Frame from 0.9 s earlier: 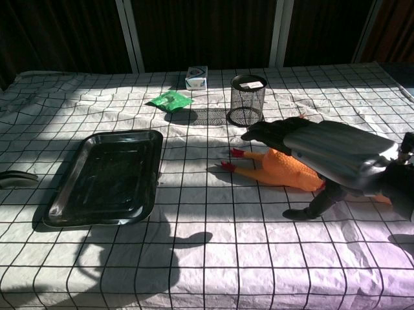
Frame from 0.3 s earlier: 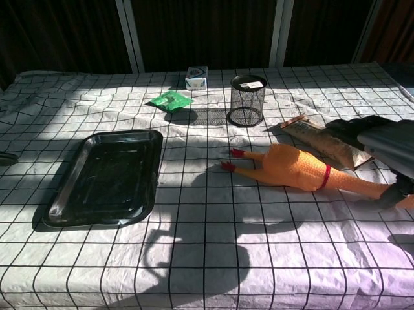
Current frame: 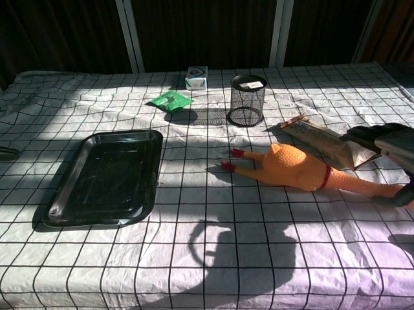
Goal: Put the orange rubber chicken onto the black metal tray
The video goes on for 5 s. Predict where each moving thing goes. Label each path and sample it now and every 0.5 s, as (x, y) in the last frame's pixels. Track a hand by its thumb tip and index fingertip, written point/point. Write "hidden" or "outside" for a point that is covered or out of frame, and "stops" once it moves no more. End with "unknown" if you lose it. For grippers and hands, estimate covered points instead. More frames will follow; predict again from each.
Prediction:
orange rubber chicken: (313, 173) (312, 172) (312, 175) (294, 173) (283, 149) (235, 123) (162, 130) (149, 134) (148, 129) (154, 128) (158, 122)
left robot hand: (21, 154)/(0, 90) (18, 146)/(0, 84) (14, 145)/(0, 81) (13, 145)/(0, 78) (26, 112)/(10, 36) (47, 163)/(85, 69) (101, 173)/(139, 87) (119, 166)/(134, 104) (128, 153)/(131, 105) (127, 166)/(146, 102) (128, 159)/(139, 96)
right robot hand: (373, 200)/(339, 138) (347, 197)/(325, 157) (347, 196)/(332, 164) (331, 189)/(319, 168) (324, 158)/(319, 141) (285, 129)/(276, 109) (210, 132)/(200, 113) (191, 131)/(181, 112) (192, 127)/(184, 107) (200, 121)/(194, 103) (206, 117)/(201, 98)

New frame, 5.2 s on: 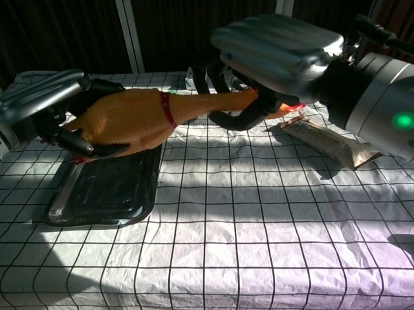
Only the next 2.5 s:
orange rubber chicken: (159, 117) (163, 119) (162, 133) (124, 134) (117, 160) (134, 162)
left robot hand: (130, 146)/(127, 92) (133, 146)/(131, 92) (96, 137)/(122, 61) (25, 99)/(51, 26) (20, 103)/(44, 31) outside
right robot hand: (209, 116)/(204, 96) (210, 123)/(204, 102) (208, 135)/(204, 117) (169, 141)/(166, 123) (152, 176)/(134, 127) (170, 177)/(138, 104)

